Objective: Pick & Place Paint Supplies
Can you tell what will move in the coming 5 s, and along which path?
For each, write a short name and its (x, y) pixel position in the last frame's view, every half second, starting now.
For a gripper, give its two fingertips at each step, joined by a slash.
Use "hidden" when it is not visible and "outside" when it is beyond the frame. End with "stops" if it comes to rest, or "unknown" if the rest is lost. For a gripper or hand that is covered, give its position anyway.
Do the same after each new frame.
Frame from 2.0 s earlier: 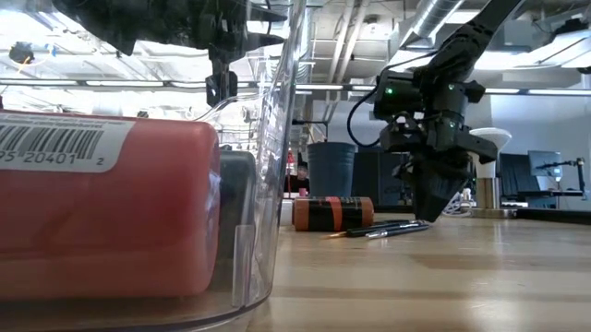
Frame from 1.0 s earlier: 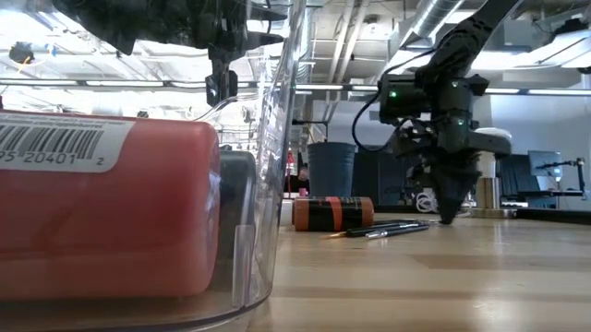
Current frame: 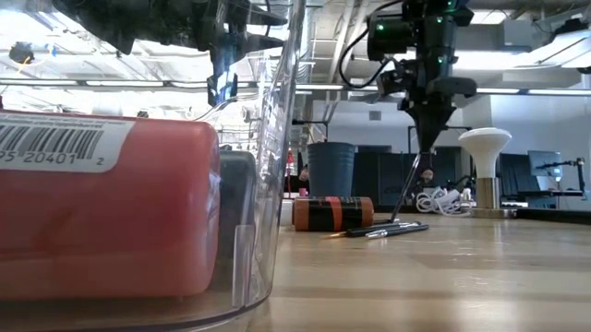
thin black paintbrush with orange bristles: (406, 187) (407, 193) (409, 203) (412, 211) (414, 217) (416, 222) (416, 223) stops
robot's right gripper: (423, 152)/(423, 152) (430, 161)/(430, 161) (435, 184)/(435, 184) (447, 204)/(447, 204) (455, 216)/(455, 216) (465, 230)/(465, 230) (463, 224)/(461, 224) (464, 224)/(453, 223) (460, 223)/(448, 222) (468, 235)/(457, 234) (465, 235)/(464, 235)

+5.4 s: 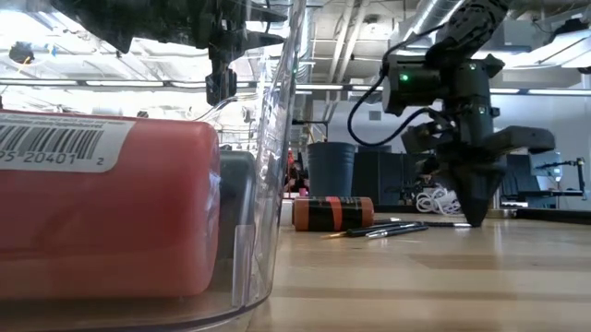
thin black paintbrush with orange bristles: (425, 224) (428, 214) (431, 199) (420, 159) (386, 128) (373, 130) (363, 127) (353, 125) (358, 93) (372, 42) (368, 74)
robot's left gripper: (294, 33)/(294, 33) (294, 34)/(294, 33) (294, 34)/(294, 34) (294, 36)/(294, 36) (295, 37)/(295, 36) (293, 31)/(293, 31) (289, 21)/(289, 20) (289, 21)/(289, 21) (289, 21)/(289, 20) (291, 23)/(291, 23) (283, 2)/(283, 2)
robot's right gripper: (472, 226)/(472, 226) (484, 204)/(483, 204) (478, 188)/(478, 188) (468, 149)/(468, 149) (427, 115)/(427, 115) (392, 121)/(392, 121) (386, 122)/(386, 122) (386, 121)/(386, 121) (400, 83)/(400, 83) (415, 13)/(415, 13) (389, 33)/(389, 33)

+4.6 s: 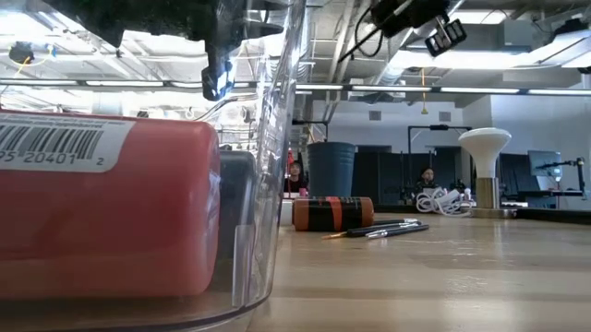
thin black paintbrush with orange bristles: (375, 31) (367, 86) (362, 113) (350, 115) (340, 132) (334, 157) (331, 172) stops
robot's left gripper: (291, 22)/(291, 21) outside outside outside outside outside outside outside outside (275, 5)/(275, 5) outside
robot's right gripper: (413, 4)/(413, 4) (384, 49)/(384, 49) (377, 79)/(377, 79) (359, 83)/(359, 83) (355, 81)/(355, 81) (346, 80)/(360, 86) (338, 45)/(348, 64) (420, 41)/(419, 56) (478, 78)/(466, 92) (490, 44)/(482, 53) (427, 38)/(424, 48)

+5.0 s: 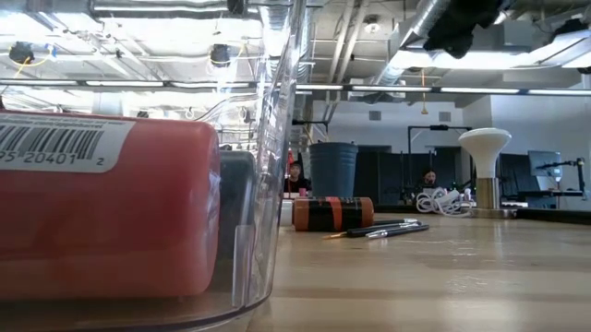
robot's left gripper: outside (274, 81)/(275, 81) (281, 80)/(281, 80) (287, 72)/(287, 72) (288, 70)/(288, 70) (288, 72)/(288, 72) stops
robot's right gripper: (427, 38)/(424, 48) (441, 101)/(433, 107) (443, 113)/(431, 118) (428, 137)/(417, 139) (379, 87)/(377, 97) (414, 103)/(414, 103) (422, 130)/(421, 130) (402, 104)/(402, 105) (445, 157)/(457, 162) (397, 177)/(420, 188) (390, 176)/(414, 183)

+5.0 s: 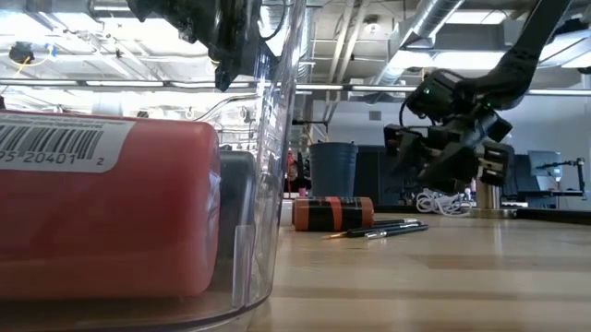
black paintbrush with wide silver ferrule: (390, 222) (390, 222) (390, 222) (390, 222) (391, 222) (391, 222) (386, 221) (384, 218) (385, 197) (388, 189) (391, 188)
robot's right gripper: (390, 176)/(414, 183) (399, 199)/(422, 205) (402, 214)/(423, 218) (411, 223)/(425, 225) (421, 229)/(431, 230) (428, 231)/(429, 231) (415, 226)/(415, 226) (412, 215)/(412, 215) (399, 165)/(399, 165) (415, 164)/(415, 164) (414, 159)/(414, 159)

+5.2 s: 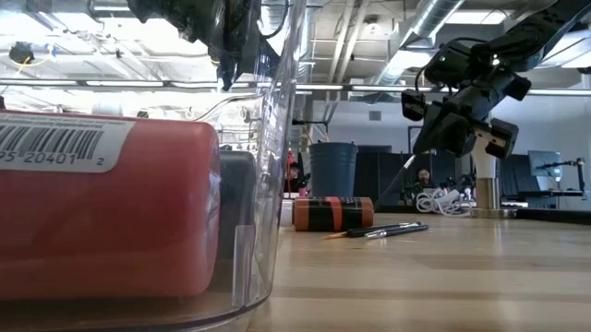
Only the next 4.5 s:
black paintbrush with wide silver ferrule: (391, 186) (400, 179) (402, 178) (390, 136) (370, 98) (331, 86) (336, 114) (341, 184) hidden hidden
robot's left gripper: (288, 72)/(289, 72) (288, 72)/(289, 72) (288, 72)/(289, 72) (288, 72)/(289, 72) (288, 72)/(289, 72) (288, 71)/(289, 71) (288, 66)/(288, 66) (288, 66)/(288, 66) (288, 66)/(288, 66) (239, 162)/(239, 162)
robot's right gripper: (413, 152)/(413, 152) (412, 137)/(412, 137) (411, 132)/(411, 132) (392, 96)/(392, 96) (376, 52)/(376, 52) (327, 46)/(327, 46) (340, 70)/(340, 70) (344, 85)/(344, 85) (341, 62)/(341, 62) (374, 85)/(374, 85)

